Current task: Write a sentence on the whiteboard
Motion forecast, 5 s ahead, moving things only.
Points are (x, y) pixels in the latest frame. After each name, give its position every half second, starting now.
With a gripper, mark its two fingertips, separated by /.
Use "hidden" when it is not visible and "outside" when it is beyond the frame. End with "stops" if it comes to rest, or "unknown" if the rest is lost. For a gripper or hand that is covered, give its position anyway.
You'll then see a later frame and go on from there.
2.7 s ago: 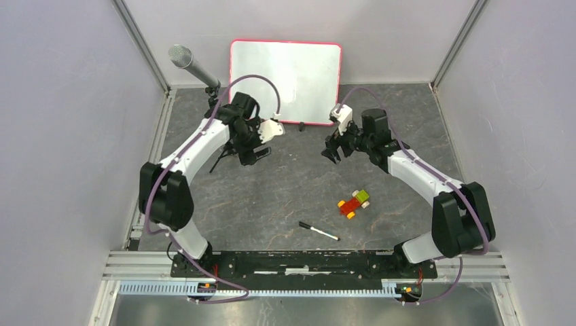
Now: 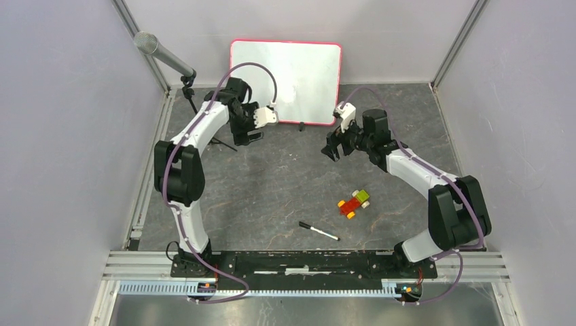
red-framed whiteboard: (285, 82) (285, 82) (285, 82) (285, 82) (286, 83) (286, 88) (282, 114) (267, 143) (259, 162) stops
robot's left gripper: (245, 125)/(248, 144) (249, 124)/(263, 141) (248, 130)/(267, 141) (243, 127)/(264, 138) (242, 127)/(263, 137) (242, 128)/(264, 138) (256, 143)/(274, 159) (264, 160)/(276, 180) (264, 161)/(275, 183) (265, 163)/(275, 184) (262, 167)/(273, 188)
robot's right gripper: (322, 150)/(335, 136) (321, 177)/(333, 159) (298, 133)/(316, 126) (294, 127)/(308, 124) (297, 128)/(306, 126) (310, 131)/(311, 131) (315, 153)/(316, 153) (310, 173)/(311, 173) (309, 191)/(316, 172) (321, 228)/(320, 209) (321, 234)/(320, 216)

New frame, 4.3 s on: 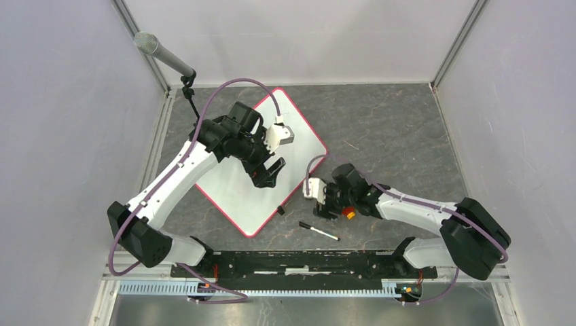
red-framed whiteboard: (259, 162) (259, 162) (259, 162) (259, 162) (259, 162) (259, 162) (259, 162) (259, 162) (257, 162) (274, 169) (295, 178)
white marker pen: (320, 231) (318, 236) (318, 237) hidden (328, 209) (332, 183) (356, 171) (363, 169) (371, 167) (376, 166) (381, 165)
black marker cap: (304, 225) (304, 226) (304, 226) hidden (314, 204) (321, 176) (345, 160) (354, 157) (361, 155) (367, 153) (372, 152)
robot's left gripper: (265, 163)/(275, 184) (263, 165)/(273, 186) (261, 166)/(274, 186) (259, 164)/(272, 184) (255, 170)/(264, 192) (274, 186)/(270, 203) (288, 208)/(281, 219) (289, 206)/(282, 217) (281, 210)/(280, 212) (290, 220)/(289, 221) (310, 235)/(308, 236)
robot's right gripper: (317, 215)/(319, 197) (320, 234)/(318, 215) (317, 238)/(316, 219) (320, 234)/(319, 222) (327, 218)/(327, 218) (333, 182)/(333, 182) (361, 167)/(361, 167) (363, 168)/(363, 168) (369, 167)/(369, 167) (376, 164)/(376, 164) (381, 165)/(381, 165)

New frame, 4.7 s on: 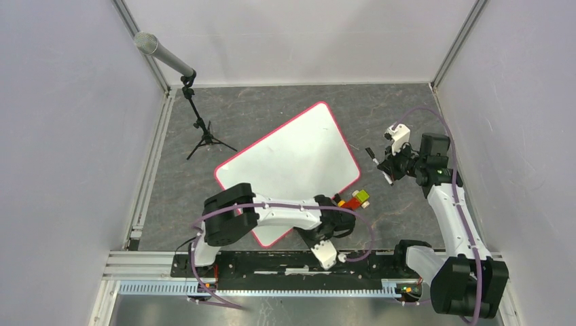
red-framed whiteboard: (290, 174) (300, 182) stops
white marker pen: (379, 166) (382, 165) (383, 150) (363, 144) (343, 146) (332, 148) (329, 147) (326, 144) (313, 124) (306, 115) (311, 123)
black marker cap: (370, 153) (373, 151) (373, 136) (352, 132) (330, 136) (317, 141) (312, 142) (308, 139) (291, 121) (283, 114) (290, 120)
robot's left gripper: (302, 228)/(300, 229) (313, 236)/(309, 239) (336, 225)/(318, 246) (322, 143)/(328, 173) (298, 137)/(304, 166) (303, 129)/(314, 133) (312, 144)/(317, 143) (312, 145)/(313, 145) (293, 120)/(293, 121) (289, 120)/(289, 120) (296, 127)/(296, 127)
robot's right gripper: (379, 164)/(379, 164) (382, 163)/(382, 163) (383, 149)/(383, 149) (371, 137)/(371, 137) (337, 151)/(337, 151) (331, 142)/(331, 142) (323, 144)/(323, 144) (322, 146)/(323, 140) (327, 121)/(339, 100) (327, 126)/(324, 109) (316, 128)/(315, 120)

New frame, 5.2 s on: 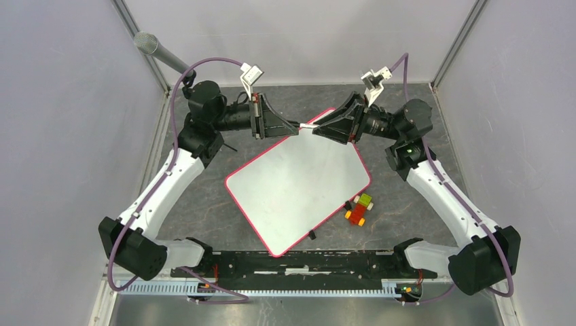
white marker pen: (314, 127) (315, 131) (315, 134) (316, 135) (328, 130) (340, 125) (341, 133) (342, 141) (338, 144) (333, 147) (331, 149)
black marker cap: (293, 124) (294, 128) (295, 131) (296, 131) (261, 140) hidden hidden hidden hidden (205, 202) (205, 202)
robot's left gripper: (299, 130)/(299, 130) (300, 134)/(301, 135) (296, 132)/(297, 134) (297, 130)/(297, 130) (264, 124)/(264, 124) (222, 152)/(222, 152) (195, 188)/(195, 188) (204, 200)/(204, 200) (206, 202)/(206, 202) (202, 198)/(213, 202) (199, 167)/(214, 173)
robot's right gripper: (313, 129)/(313, 124) (311, 129)/(311, 126) (311, 130)/(311, 129) (312, 132)/(312, 131) (334, 121)/(334, 121) (341, 122)/(342, 122) (346, 135)/(346, 134) (342, 139)/(342, 138) (334, 143)/(335, 143) (332, 145)/(332, 144) (330, 146)/(330, 145)

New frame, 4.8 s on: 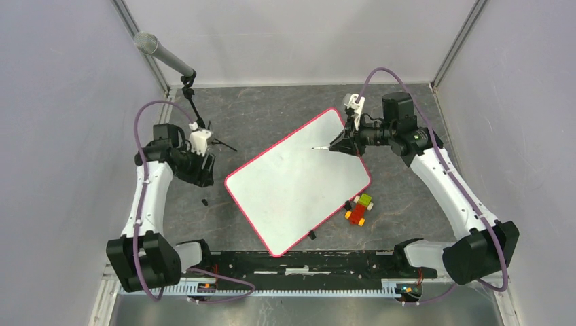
red-framed whiteboard: (300, 182) (300, 182) (300, 182) (302, 182) (309, 182) stops
white marker pen: (331, 149) (332, 149) (333, 150) (334, 152) (333, 155) (330, 159) (312, 162) (294, 165) (281, 171) (273, 171) (272, 169)
robot's left gripper: (197, 176)/(212, 182) (221, 165)/(230, 170) (242, 164)/(245, 167) (253, 164)/(253, 164) (263, 157)/(263, 157) (263, 155)/(267, 160) (242, 156)/(252, 160) (243, 161)/(253, 162) (247, 159)/(252, 159) (249, 161)/(251, 161) (250, 163)/(251, 163)
robot's right gripper: (330, 146)/(330, 145) (330, 147)/(330, 146) (331, 147)/(331, 146) (332, 149)/(332, 148) (332, 152)/(332, 151) (328, 156)/(328, 155) (313, 157)/(313, 156) (292, 164)/(292, 163) (279, 170)/(279, 168) (269, 170)/(270, 168) (269, 170)/(269, 168)

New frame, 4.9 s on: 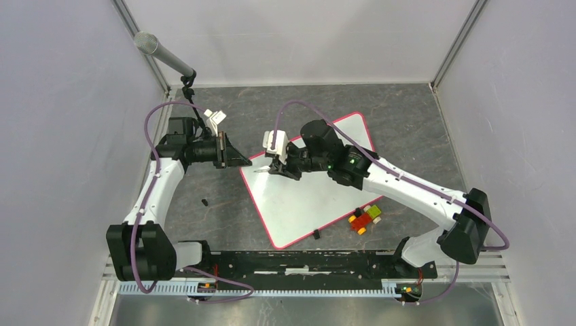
white marker pen: (272, 169) (273, 168) (271, 169) (270, 170) (271, 178) (274, 184) (275, 181) (274, 179) (274, 178) (275, 178) (278, 181)
robot's right gripper: (269, 169)/(269, 168) (270, 168)/(270, 166) (271, 167)/(271, 165) (266, 168)/(267, 167) (265, 175)/(265, 174) (271, 184)/(271, 182) (274, 180)/(274, 179) (271, 176)/(272, 175) (271, 177)/(271, 175) (274, 174)/(274, 173) (278, 182)/(278, 181)

